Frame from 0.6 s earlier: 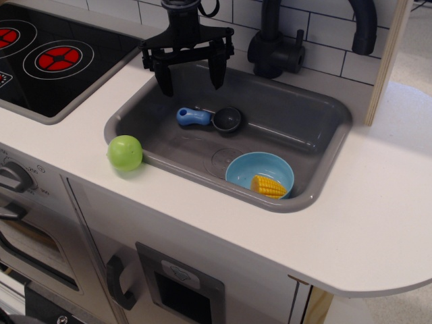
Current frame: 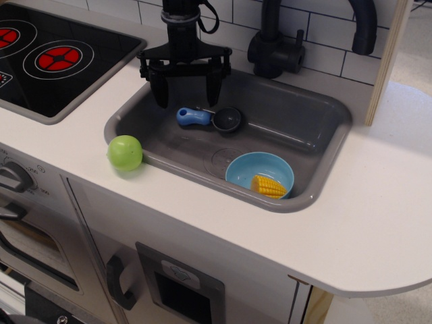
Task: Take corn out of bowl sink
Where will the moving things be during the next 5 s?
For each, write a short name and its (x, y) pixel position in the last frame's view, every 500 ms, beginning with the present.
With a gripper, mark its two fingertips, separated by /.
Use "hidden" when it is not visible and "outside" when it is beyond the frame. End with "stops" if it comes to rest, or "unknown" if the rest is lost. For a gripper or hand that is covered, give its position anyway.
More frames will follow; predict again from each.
yellow toy corn: (269, 188) (269, 188) (269, 188) (269, 188) (269, 188) (268, 186) (267, 183) (269, 182) (265, 167) (246, 135) (205, 106)
black robot gripper: (163, 107)/(212, 106) (196, 110)/(232, 126) (228, 113)/(251, 145) (249, 131)/(268, 168) (253, 149)/(269, 188) (253, 157)/(268, 196) (252, 164)/(267, 199) (254, 172)/(268, 197) (249, 164)/(263, 184) (228, 133)/(244, 155) (186, 108)/(205, 126)

